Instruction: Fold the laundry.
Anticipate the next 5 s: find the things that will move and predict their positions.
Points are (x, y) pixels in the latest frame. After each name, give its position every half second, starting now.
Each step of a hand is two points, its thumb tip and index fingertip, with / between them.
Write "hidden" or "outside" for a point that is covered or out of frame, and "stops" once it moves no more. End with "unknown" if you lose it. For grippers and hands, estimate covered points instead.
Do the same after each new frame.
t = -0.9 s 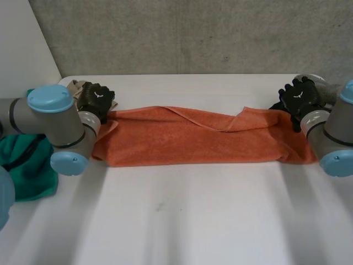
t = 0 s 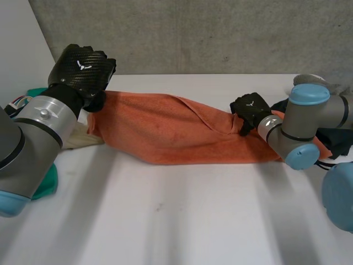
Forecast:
orange towel: (199, 131) (199, 71) (217, 59) (245, 95) (245, 96) (206, 121) (189, 59) (186, 98) (187, 128) (190, 130) (199, 166)
left robot hand: (98, 108)/(105, 90) outside outside (126, 107)/(133, 67) (181, 130)/(183, 113) (112, 107)/(116, 91) outside (103, 137)/(109, 125) (93, 145)/(100, 132) (77, 156)/(87, 143) (67, 173)/(81, 161)
right robot hand: (243, 133)/(234, 112) outside outside (273, 63)/(272, 54) (255, 15)/(261, 16) (287, 73)/(287, 61) outside (282, 142)/(279, 132) (289, 148)/(285, 138) (301, 157)/(295, 147) (328, 192)/(317, 181)

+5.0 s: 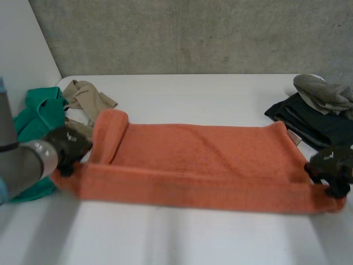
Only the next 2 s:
orange towel: (199, 166) (193, 22) (196, 72) (199, 122) (201, 162)
left robot hand: (67, 173)/(81, 161) outside outside outside (84, 134)/(98, 118)
right robot hand: (328, 192)/(317, 181) outside outside outside (336, 152)/(328, 141)

